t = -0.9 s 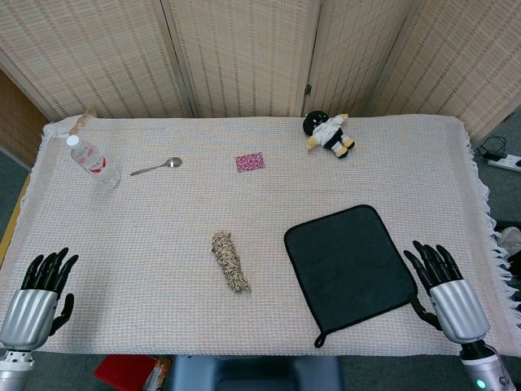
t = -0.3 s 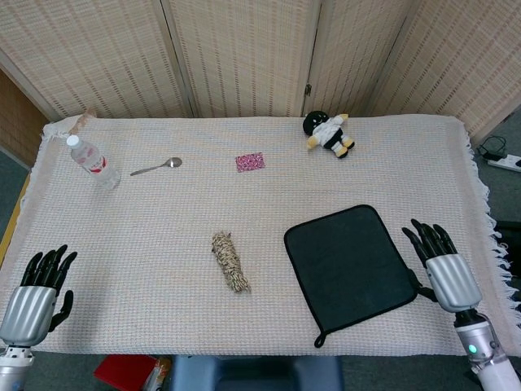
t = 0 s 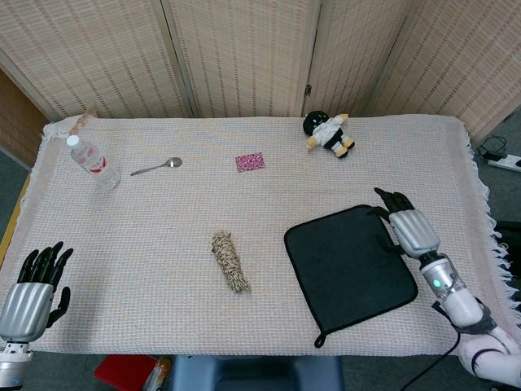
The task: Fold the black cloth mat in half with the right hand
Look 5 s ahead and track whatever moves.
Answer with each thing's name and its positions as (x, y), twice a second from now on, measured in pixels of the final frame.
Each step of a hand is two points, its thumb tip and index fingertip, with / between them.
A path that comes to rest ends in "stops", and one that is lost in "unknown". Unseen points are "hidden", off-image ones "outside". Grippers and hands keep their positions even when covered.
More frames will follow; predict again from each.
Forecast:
black and yellow cloth mat: (349, 267) (349, 267) (349, 267) (349, 267) (350, 268) (349, 267) (352, 277) (355, 284) (356, 287) stops
left robot hand: (67, 288)/(72, 249) (55, 283)/(58, 244) (50, 282)/(53, 243) (50, 282)/(54, 243) (53, 283)/(57, 244) (53, 283)/(56, 244) (56, 284)/(60, 245) stops
right robot hand: (379, 236)/(367, 213) (333, 211)/(327, 199) (331, 219)/(323, 206) (331, 222)/(325, 212) (335, 226)/(332, 220) (334, 223)/(331, 218) (351, 249)/(348, 244) (366, 283)/(362, 277) (369, 299)/(365, 292) (372, 308)/(367, 302) (375, 311)/(367, 300)

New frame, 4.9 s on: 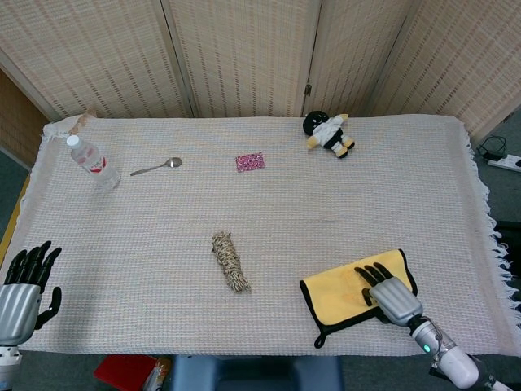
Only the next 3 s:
right robot hand: (374, 310)/(370, 305) (379, 314)/(354, 279) (360, 320)/(345, 304) (340, 323)/(330, 315) (327, 331)/(321, 327) (352, 317)/(342, 296) (379, 301)/(364, 261)

